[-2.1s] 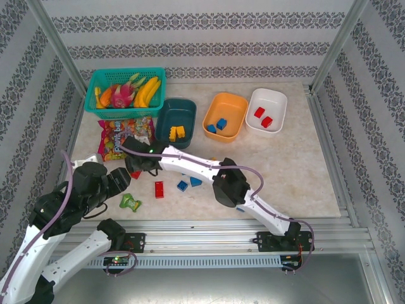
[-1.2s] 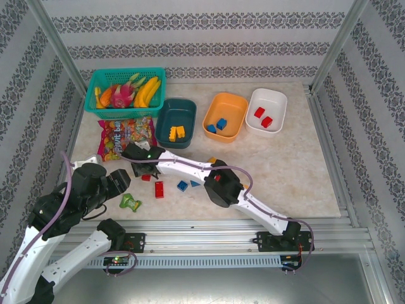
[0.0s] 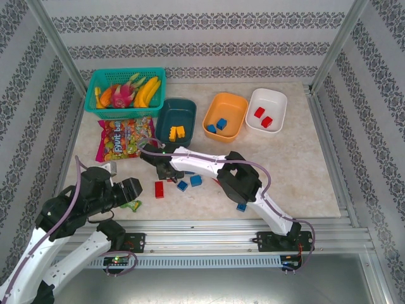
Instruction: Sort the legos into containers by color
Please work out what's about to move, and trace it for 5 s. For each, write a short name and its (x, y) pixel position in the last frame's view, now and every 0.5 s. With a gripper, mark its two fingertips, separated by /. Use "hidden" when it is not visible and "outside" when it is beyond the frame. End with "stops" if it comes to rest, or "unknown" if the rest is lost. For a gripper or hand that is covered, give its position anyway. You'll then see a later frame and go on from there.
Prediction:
red lego brick: (170, 177) (171, 173) (202, 146) (250, 115) (259, 119) (255, 122) stops
yellow lego brick: hidden hidden hidden (215, 164) (215, 164) (215, 164) (215, 164) (215, 164) (216, 165) (202, 144) (178, 110)
robot's left gripper: (126, 191)/(141, 186) (125, 192)/(139, 187) (146, 175)/(160, 171) (186, 138)/(199, 135) (213, 121)/(227, 118) (213, 127)/(227, 123) (206, 148)/(219, 140) (206, 168)/(217, 159) (212, 168)/(217, 163) (209, 151)/(215, 148) (173, 110)/(179, 107)
robot's right gripper: (168, 174)/(178, 173) (168, 172)/(175, 171) (189, 133)/(196, 134) (255, 109)/(262, 111) (256, 116)/(262, 118) (251, 118)/(261, 121) (244, 111)/(257, 114) (242, 163)/(258, 165) (242, 167)/(257, 169) (237, 163)/(252, 165) (219, 141)/(231, 144)

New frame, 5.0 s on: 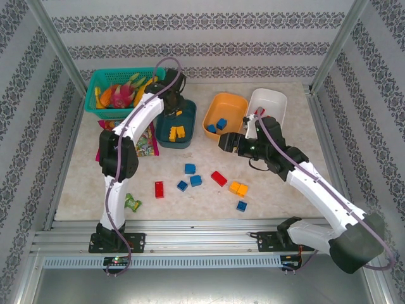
yellow lego brick: (178, 110) (184, 117) (186, 120) (186, 120) (186, 120) (186, 120) (186, 120) (186, 120) hidden hidden (186, 120)
long red lego brick: (159, 189) (159, 189) (159, 189) (159, 189) (159, 189) (159, 189) hidden hidden hidden (263, 101) (269, 107)
robot's left gripper: (173, 111)/(179, 108) (180, 118)/(187, 116) (177, 117)/(189, 113) (158, 113)/(172, 107) (111, 176)/(127, 167) (100, 201)/(116, 193) (99, 204)/(115, 197) (118, 191)/(132, 186) (159, 149)/(173, 144) (193, 130)/(206, 125) (212, 120)/(225, 115)
robot's right gripper: (219, 141)/(231, 144) (217, 142)/(230, 146) (231, 158)/(246, 162) (208, 172)/(225, 170) (164, 184)/(181, 179) (152, 189)/(168, 186) (157, 190)/(164, 189) (162, 172)/(169, 171) (240, 118)/(246, 120) (262, 103)/(267, 105) (271, 107)/(276, 109)

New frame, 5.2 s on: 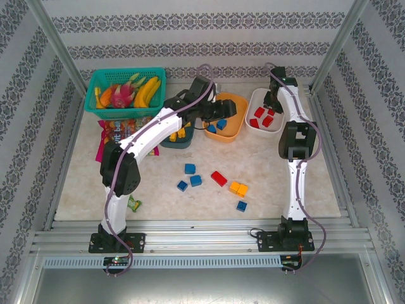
blue lego brick: (190, 168) (190, 168) (190, 168) (190, 168) (189, 169) (197, 162) (209, 151) (222, 139) (227, 135) stops
robot's left gripper: (221, 115)/(235, 112) (231, 115)/(245, 114) (188, 153)/(205, 151) (183, 166)/(201, 166) (184, 167)/(196, 168) (190, 160)/(198, 161) (217, 125)/(225, 125) (219, 132)/(230, 132) (214, 117)/(229, 117) (185, 152)/(200, 151) (184, 158)/(199, 158)
robot's right gripper: (271, 108)/(277, 111) (268, 106)/(278, 111) (236, 110)/(250, 113) (222, 173)/(238, 172) (220, 170)/(236, 170) (223, 164)/(237, 164) (239, 134)/(253, 140) (241, 134)/(255, 140) (244, 147)/(259, 154) (245, 184)/(259, 193) (241, 181)/(253, 192)

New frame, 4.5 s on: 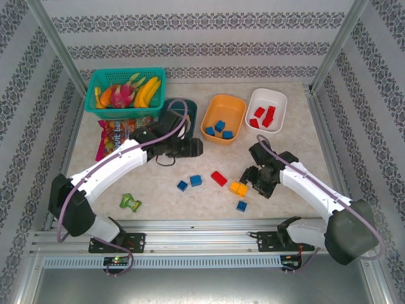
small yellow lego brick: (242, 190) (242, 190) (241, 190) (237, 176) (203, 144) (183, 136) (180, 140) stops
robot's left gripper: (185, 151)/(200, 150) (184, 158)/(199, 158) (186, 158)/(201, 158) (187, 158)/(202, 157) (167, 142)/(183, 138) (149, 146)/(164, 140) (148, 149)/(164, 142) (149, 153)/(164, 147) (143, 178)/(159, 172) (145, 183)/(160, 177) (146, 181)/(161, 175)
robot's right gripper: (245, 183)/(259, 193) (241, 181)/(253, 192) (236, 186)/(246, 195) (238, 182)/(244, 186) (202, 138)/(209, 140) (177, 132)/(183, 133) (177, 137)/(187, 137) (183, 126)/(195, 126) (190, 180)/(207, 175) (191, 184)/(206, 180) (193, 179)/(202, 177)

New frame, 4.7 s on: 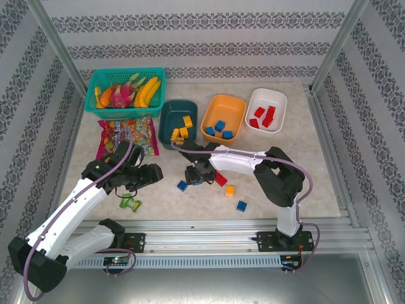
blue lego brick: (196, 181) hidden hidden hidden hidden (221, 117) (221, 117) (221, 117) (221, 117) hidden (221, 117)
robot's left gripper: (145, 183)/(160, 177) (151, 175)/(166, 169) (175, 144)/(189, 138) (187, 125)/(200, 119) (184, 128)/(198, 123) (199, 155)/(214, 151) (220, 187)/(236, 189) (225, 193)/(236, 195) (225, 187)/(232, 189) (190, 126)/(197, 125) (173, 120)/(179, 119)
robot's right gripper: (192, 181)/(204, 179) (197, 168)/(206, 167) (218, 109)/(227, 112) (217, 114)/(227, 116) (219, 97)/(232, 100) (230, 152)/(245, 153) (256, 191)/(274, 194) (258, 196)/(275, 200) (253, 192)/(269, 195) (227, 154)/(242, 158) (205, 120)/(219, 125)

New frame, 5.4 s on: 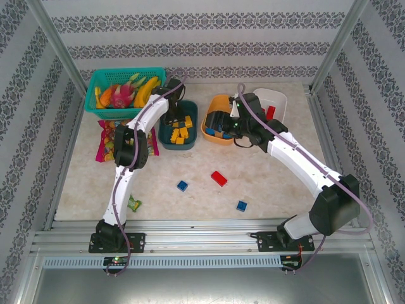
long red lego brick: (219, 179) (219, 179) (219, 179) (219, 179) (224, 168) (245, 125) (262, 100) (262, 99) (264, 103) stops
robot's left gripper: (170, 124)/(180, 122) (169, 114)/(182, 110) (158, 154)/(173, 148) (161, 176)/(174, 171) (163, 174)/(176, 169) (179, 139)/(192, 133) (204, 111)/(217, 105) (217, 98)/(230, 93) (215, 104)/(228, 99) (192, 122)/(207, 118) (180, 167)/(194, 165)
robot's right gripper: (208, 121)/(221, 127) (213, 162)/(229, 158) (213, 178)/(227, 172) (214, 183)/(225, 177) (218, 180)/(223, 177) (245, 118)/(252, 119) (260, 97)/(264, 101) (263, 97)/(265, 102) (266, 89)/(269, 99) (245, 101)/(254, 110) (234, 184)/(252, 190)

